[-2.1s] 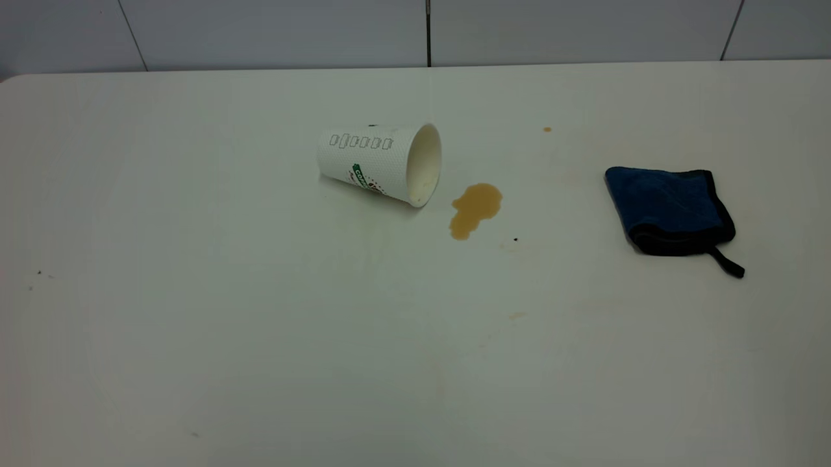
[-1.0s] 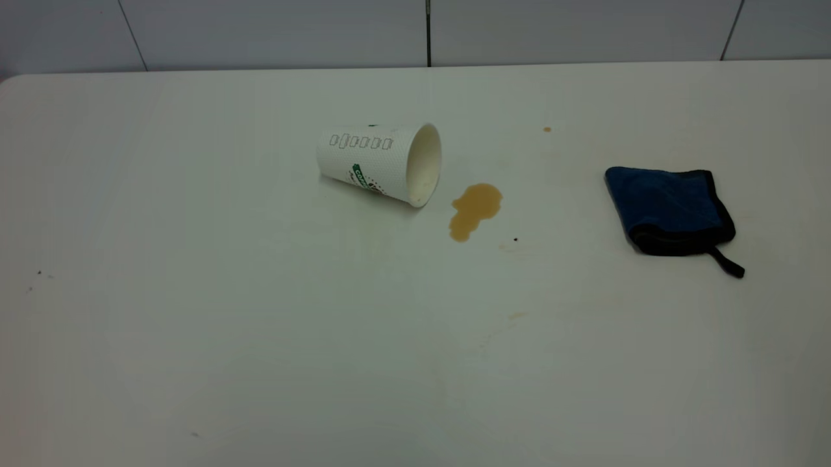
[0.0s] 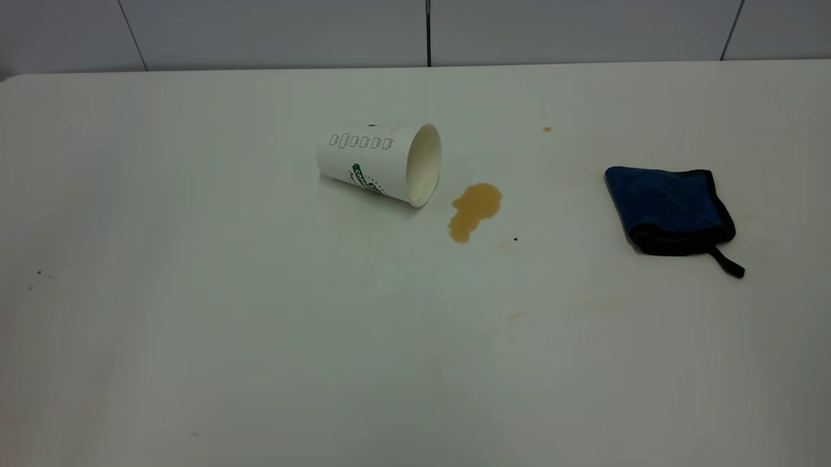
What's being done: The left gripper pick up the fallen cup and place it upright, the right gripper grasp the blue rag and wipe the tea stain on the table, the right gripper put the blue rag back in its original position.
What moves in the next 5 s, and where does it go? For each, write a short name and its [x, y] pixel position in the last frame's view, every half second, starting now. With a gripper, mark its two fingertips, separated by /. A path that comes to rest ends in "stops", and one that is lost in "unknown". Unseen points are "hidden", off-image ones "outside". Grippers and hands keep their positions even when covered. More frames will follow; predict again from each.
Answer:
white paper cup: [380, 163] [380, 163] [380, 163] [380, 163] [380, 163] [380, 163] [380, 163] [380, 163] [375, 156] [367, 146] [363, 146]
robot's left gripper: outside [202, 12]/[259, 26] [456, 116]/[506, 141] [411, 65]/[454, 106] [408, 83]/[452, 121] [415, 95]/[457, 131] [404, 103]/[443, 137] [399, 109]/[437, 142] [389, 120]/[421, 150] [378, 97]/[379, 99] [322, 62]/[323, 63]

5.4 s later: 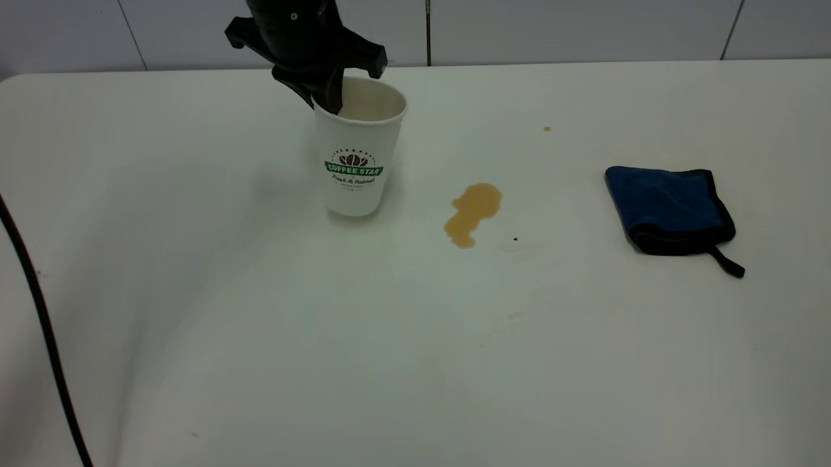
white paper cup: [360, 145] [376, 148] stops
robot's left gripper: [334, 108]/[334, 108] [355, 117]/[356, 118] [352, 131]/[363, 134] [334, 59]/[379, 67] outside outside outside outside outside outside outside

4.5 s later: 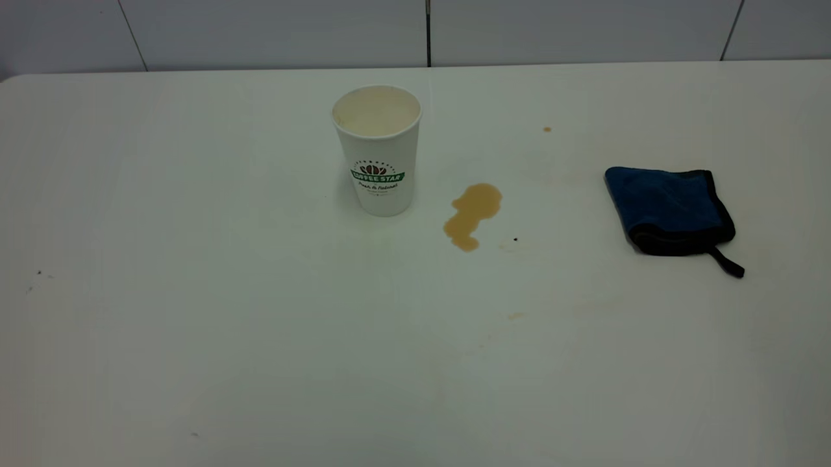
blue rag with black trim: [671, 211] [671, 211] [671, 211] [671, 211] [671, 211] [671, 211] [671, 211] [613, 203] [534, 208] [493, 252] [497, 254]
robot's right gripper: outside outside outside outside [700, 154]/[763, 146] [632, 180]/[680, 169] [650, 203]/[693, 187] [617, 193]/[620, 191] [493, 169]/[496, 168] [470, 244]/[473, 242] [478, 259]/[481, 258]

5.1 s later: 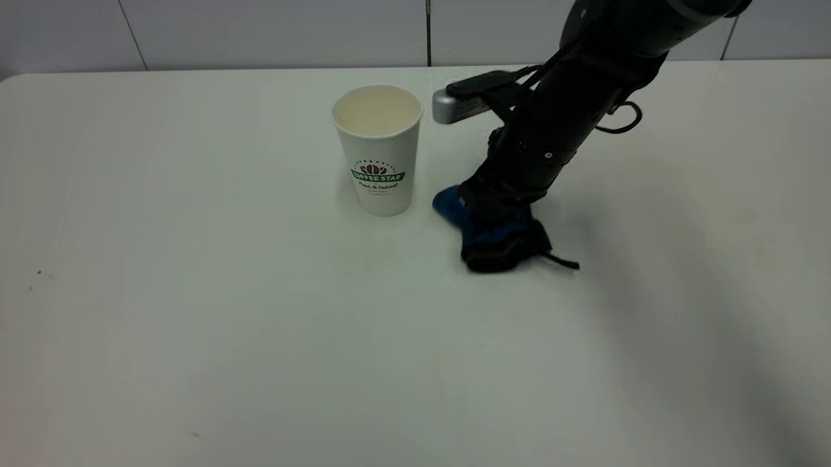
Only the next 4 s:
blue rag with black trim: [497, 231] [491, 280] [612, 265] [650, 240] [679, 215] [693, 202] stops
robot's right gripper: [485, 223]/[488, 222] [482, 255]/[485, 254] [594, 265]/[597, 265] [685, 187]/[694, 185] [727, 52]/[795, 41] outside outside outside outside

